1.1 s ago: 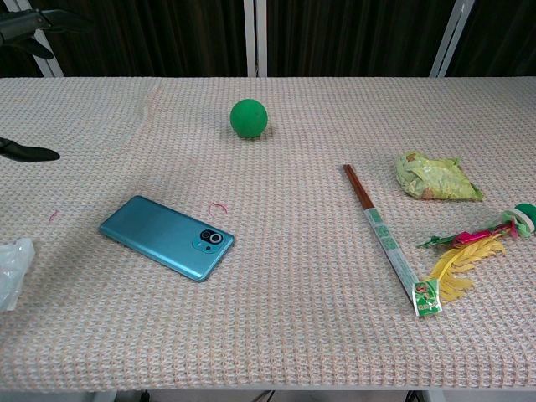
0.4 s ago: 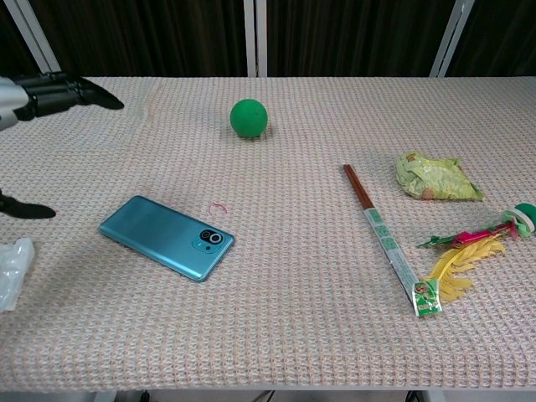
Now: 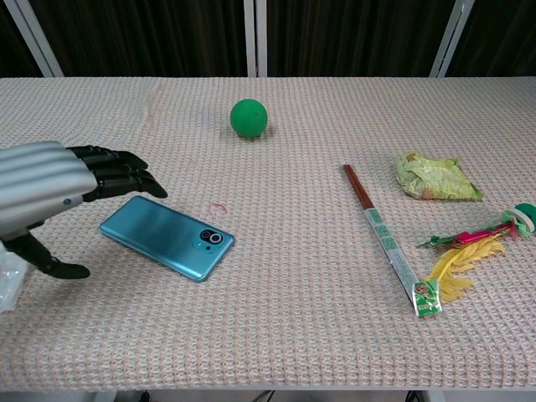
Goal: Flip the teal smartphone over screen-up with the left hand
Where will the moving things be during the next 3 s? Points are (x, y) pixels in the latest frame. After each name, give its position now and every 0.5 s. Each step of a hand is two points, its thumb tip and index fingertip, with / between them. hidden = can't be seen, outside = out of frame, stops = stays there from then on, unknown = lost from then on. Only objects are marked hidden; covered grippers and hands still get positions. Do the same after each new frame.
teal smartphone: (167, 238) (167, 238) (167, 238) (174, 233) (186, 208) (198, 180) (207, 182)
left robot hand: (89, 273)/(166, 196) (129, 273)/(191, 210) (144, 263)/(190, 219) (157, 248)/(186, 224) (176, 221)/(183, 200) (189, 178)/(199, 166) (186, 136)/(217, 56)

